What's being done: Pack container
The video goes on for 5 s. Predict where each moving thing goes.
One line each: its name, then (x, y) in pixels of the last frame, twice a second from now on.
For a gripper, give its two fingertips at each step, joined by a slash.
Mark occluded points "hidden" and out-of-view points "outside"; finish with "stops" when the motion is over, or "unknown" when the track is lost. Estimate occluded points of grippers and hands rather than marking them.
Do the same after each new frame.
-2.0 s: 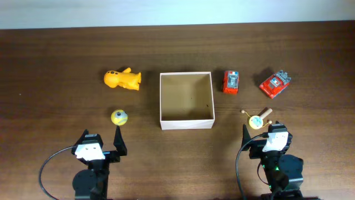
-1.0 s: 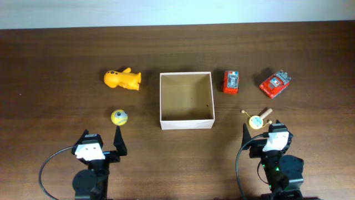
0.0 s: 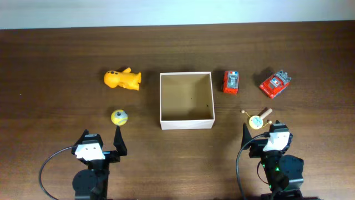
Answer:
robot's right gripper: (245, 124)/(273, 122) (258, 119)/(291, 117) (260, 103)/(294, 101) (254, 73)/(283, 82) (292, 66)/(310, 89) (291, 62)/(305, 85) (280, 66)/(298, 86) (266, 68)/(284, 86) (274, 71)/(291, 90) (274, 75)/(290, 93) (275, 78)/(287, 91)

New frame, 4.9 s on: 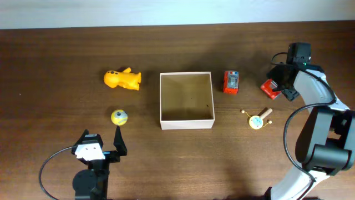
robot's right gripper: (275, 77)/(288, 92) (273, 79)/(284, 91) (269, 86)/(282, 95) (270, 88)/(286, 95) (270, 88)/(285, 97) (271, 86)/(285, 93) (273, 87)/(283, 91) (273, 87)/(284, 91) (271, 82)/(287, 89) (269, 84)/(285, 91) (272, 82)/(285, 88)

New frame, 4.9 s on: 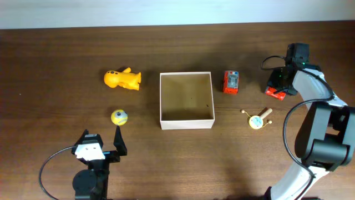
red toy fire truck: (279, 86) (279, 86) (278, 86) (278, 86) (279, 86) (281, 86) (286, 78) (284, 71) (257, 62) (221, 62) (196, 75)
robot's right gripper: (273, 83)/(283, 87) (270, 83)/(285, 89) (269, 83)/(288, 91) (270, 79)/(291, 87) (272, 82)/(287, 88) (272, 83)/(287, 89) (278, 72)/(293, 78) (274, 67)/(289, 73) (253, 53)/(270, 57) (202, 60)/(219, 60) (183, 75)/(200, 74)

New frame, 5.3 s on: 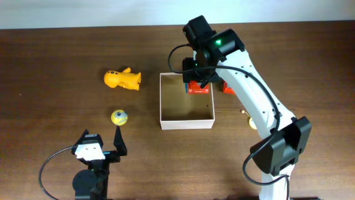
red toy fire truck: (197, 80) (197, 86) (199, 89) (200, 89) (199, 88) (198, 90) (196, 96) (196, 96) (197, 96) (201, 94) (206, 91)
white open cardboard box: (187, 100) (187, 100) (187, 100) (187, 100) (187, 100) (187, 100) (187, 100) (187, 100) (187, 100) (190, 99) (195, 97)
robot's right gripper: (186, 78)/(204, 78) (187, 83)/(204, 83) (191, 89)/(207, 89) (190, 89)/(206, 89) (190, 88)/(206, 88) (189, 89)/(205, 88) (188, 88)/(206, 87) (183, 75)/(200, 74) (173, 96)/(185, 94) (179, 101)/(190, 98) (188, 94)/(200, 91)

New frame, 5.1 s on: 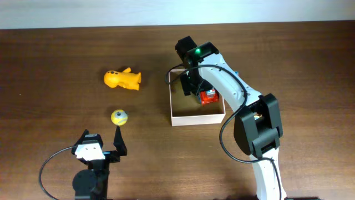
robot's right gripper: (188, 93)/(201, 90) (184, 89)/(197, 85) (185, 88)/(198, 84) (187, 87)/(200, 83) (179, 68)/(194, 64) (228, 53)/(246, 55) (244, 67)/(262, 70) (231, 71)/(250, 73) (224, 79)/(242, 80) (223, 80)/(240, 81) (223, 81)/(239, 82)

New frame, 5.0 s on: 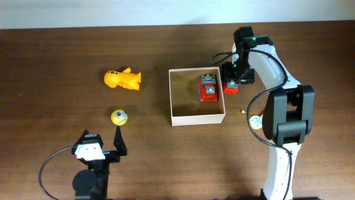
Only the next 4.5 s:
small red toy truck with grey top: (231, 82) (232, 82) (235, 82) (237, 82) (239, 72) (237, 61) (217, 61) (191, 73) (186, 87) (182, 90)
robot's right gripper: (223, 81)/(239, 82) (223, 83)/(238, 83) (227, 83)/(240, 83) (227, 83)/(239, 83) (230, 71)/(243, 71) (235, 55)/(249, 55) (200, 63)/(214, 61) (180, 76)/(194, 74) (175, 89)/(189, 88) (172, 90)/(185, 89)

